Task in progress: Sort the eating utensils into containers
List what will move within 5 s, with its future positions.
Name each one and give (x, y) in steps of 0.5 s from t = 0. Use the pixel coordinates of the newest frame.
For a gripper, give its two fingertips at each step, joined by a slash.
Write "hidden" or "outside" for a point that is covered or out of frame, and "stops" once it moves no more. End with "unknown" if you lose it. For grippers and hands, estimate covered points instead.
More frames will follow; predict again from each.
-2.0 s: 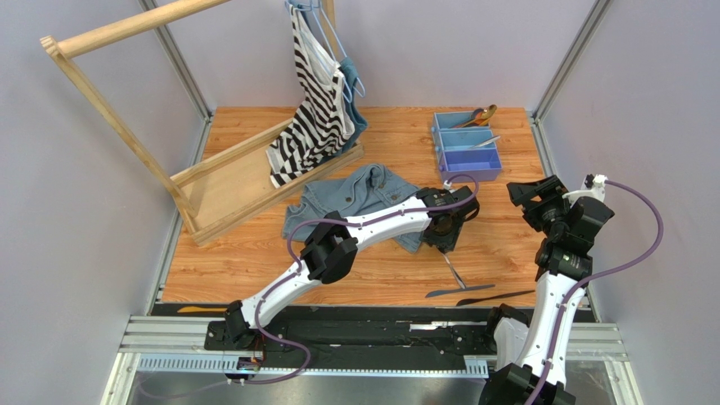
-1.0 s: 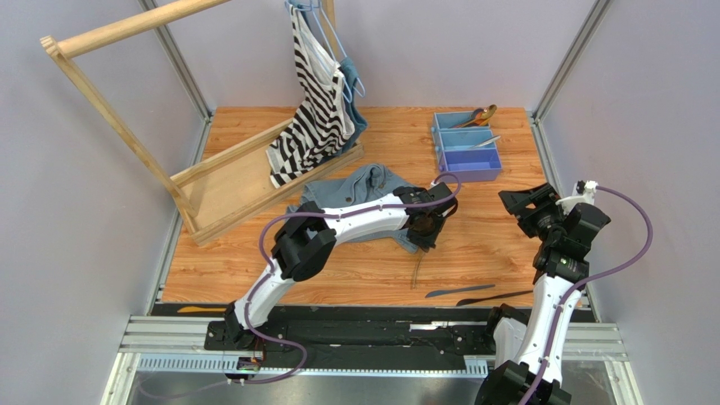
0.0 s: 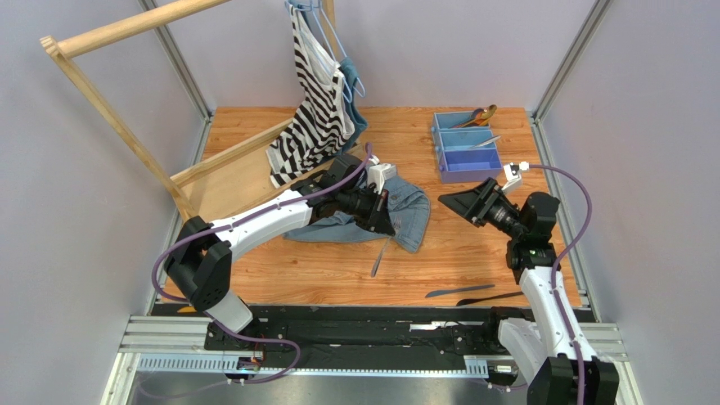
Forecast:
silver fork: (384, 249) (389, 242) (391, 243) (397, 241) (402, 242) (409, 233) (419, 210) (440, 171) (459, 137) (464, 126) (461, 129)
robot's left gripper: (395, 234)/(395, 234) (398, 229)/(398, 229) (399, 228)/(399, 228) (391, 223)/(399, 230) (353, 204)/(373, 214) (301, 210)/(324, 209) (291, 214)/(315, 212) (278, 216)/(305, 216) (275, 219)/(301, 219) (268, 220)/(295, 219) (268, 220)/(295, 219)
robot's right gripper: (439, 196)/(446, 201) (405, 204)/(408, 208) (400, 208)/(400, 208) (402, 210)/(402, 210) (407, 212)/(407, 212) (415, 201)/(415, 201) (425, 182)/(425, 182) (452, 139)/(452, 139) (480, 106)/(480, 106) (490, 99)/(490, 99) (481, 105)/(481, 105)

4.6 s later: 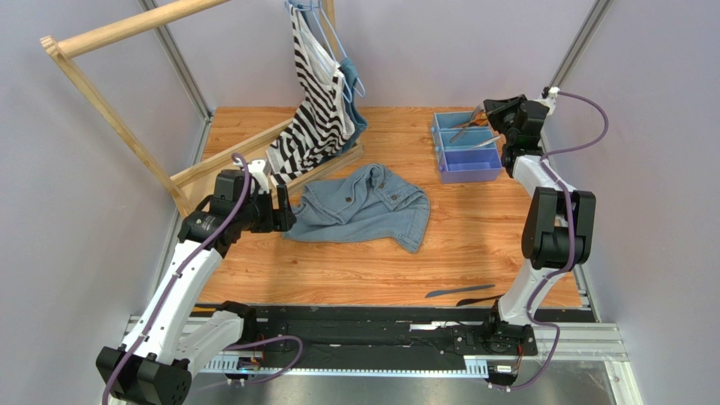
silver fork: (465, 125) (460, 130) (462, 142) (465, 142) (467, 142) (467, 142) (467, 142) (470, 144) stops
robot's right gripper: (488, 101)/(488, 101) (479, 108)/(479, 108) (476, 128)/(476, 128) (477, 124)/(486, 137) (496, 112)/(508, 130) (482, 126)/(489, 140) (475, 132)/(475, 133) (480, 130)/(480, 130) (483, 131)/(483, 131) (490, 132)/(492, 137) (496, 122)/(503, 135)

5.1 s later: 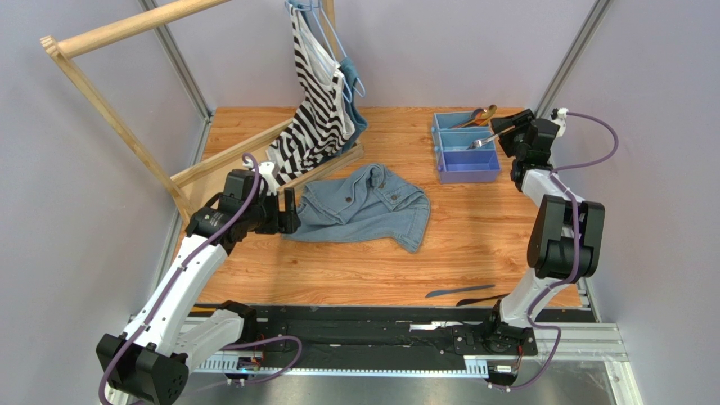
robot's left gripper: (271, 222)/(299, 223) (271, 222)/(299, 223) (272, 223)/(300, 223) (272, 223)/(300, 223) (273, 223)/(300, 224) (273, 223)/(300, 224) (273, 223)/(301, 224) (274, 224)/(302, 225) (275, 224)/(302, 225) (281, 225)/(308, 228) (322, 230)/(346, 242)
robot's right gripper: (494, 120)/(501, 133) (480, 133)/(487, 146) (480, 135)/(480, 135) (486, 128)/(486, 128) (493, 125)/(493, 125) (491, 129)/(491, 129) (481, 130)/(483, 137) (488, 113)/(494, 129) (491, 115)/(497, 131) (492, 141)/(500, 158) (490, 164)/(500, 181)

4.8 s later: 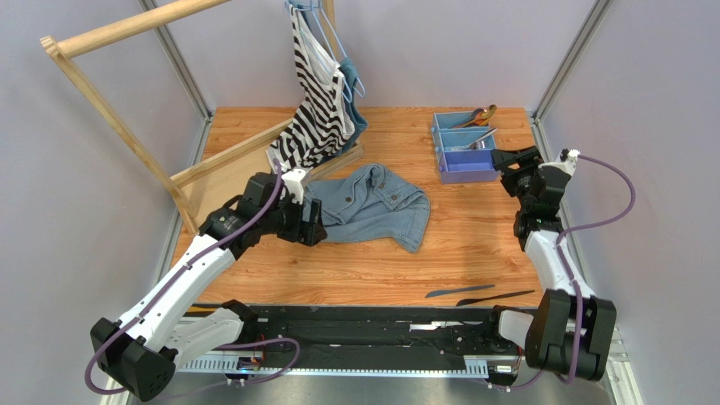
blue-grey knife: (460, 290) (460, 290) (460, 290) (460, 290) (460, 290) (460, 290) (455, 290) (427, 274) (416, 249) (418, 241) (416, 238)
robot's left gripper: (301, 227)/(326, 235) (370, 232)/(391, 251) (424, 262)/(437, 288) (438, 271)/(448, 296) (447, 283)/(452, 299) (452, 288)/(453, 295) (451, 294)/(451, 294) (421, 277)/(421, 277) (409, 251)/(409, 251) (413, 242)/(413, 242) (415, 237)/(415, 237)
robot's right gripper: (494, 150)/(503, 166) (488, 183)/(500, 198) (481, 204)/(494, 220) (482, 210)/(494, 227) (489, 210)/(499, 229) (495, 208)/(504, 227) (497, 208)/(506, 227) (493, 205)/(501, 222) (481, 208)/(488, 221) (445, 210)/(451, 219) (439, 211)/(444, 218)

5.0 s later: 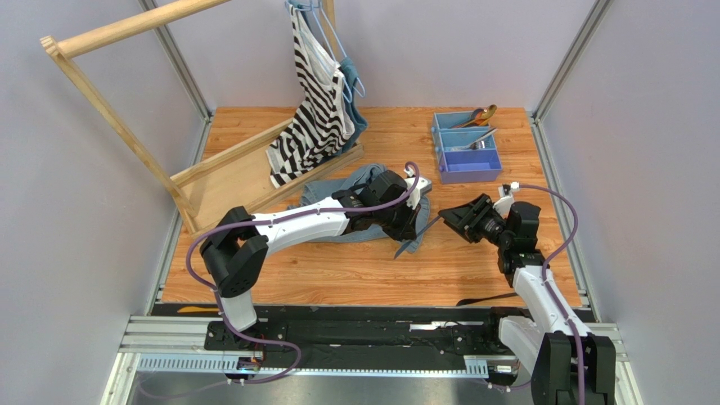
blue-grey knife: (416, 237) (414, 241) (418, 242) (421, 238) (426, 228) (448, 182) (464, 163) (475, 156) (475, 153) stops
robot's left gripper: (415, 237)/(415, 237) (414, 239)/(414, 239) (406, 225)/(422, 239) (382, 208)/(405, 229) (367, 212)/(390, 231) (361, 222)/(383, 242) (357, 223)/(378, 243) stops
robot's right gripper: (439, 211)/(444, 219) (432, 213)/(432, 213) (435, 215)/(435, 215) (436, 214)/(436, 214) (441, 204)/(441, 204) (467, 161)/(467, 161) (487, 146)/(487, 146) (501, 138)/(501, 138) (503, 135)/(503, 135) (494, 134)/(498, 143) (499, 127)/(506, 141)

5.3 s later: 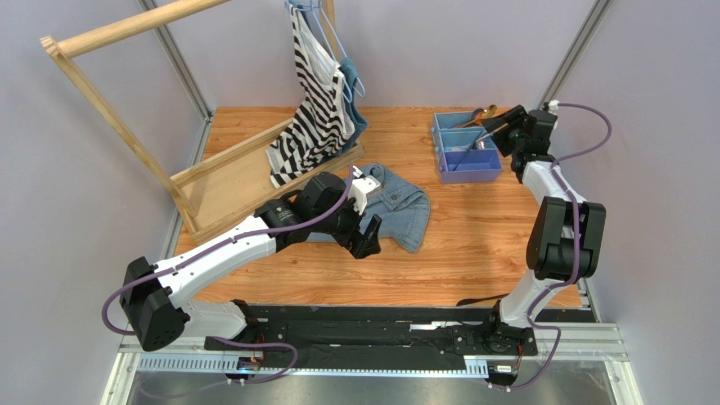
robot's left gripper: (359, 229)/(379, 249) (361, 229)/(380, 250) (361, 230)/(380, 250) (361, 229)/(380, 250) (361, 229)/(380, 250) (361, 229)/(380, 250) (361, 229)/(380, 249) (361, 229)/(379, 249) (361, 229)/(379, 249) (363, 229)/(382, 249) (401, 231)/(420, 255)
robot's right gripper: (484, 121)/(493, 135) (477, 116)/(490, 129) (477, 123)/(488, 132) (478, 124)/(481, 127) (473, 129)/(477, 132) (480, 136)/(481, 136) (487, 144)/(487, 144) (488, 151)/(493, 156) (493, 141)/(504, 153) (494, 148)/(508, 163) (487, 179)/(503, 195)

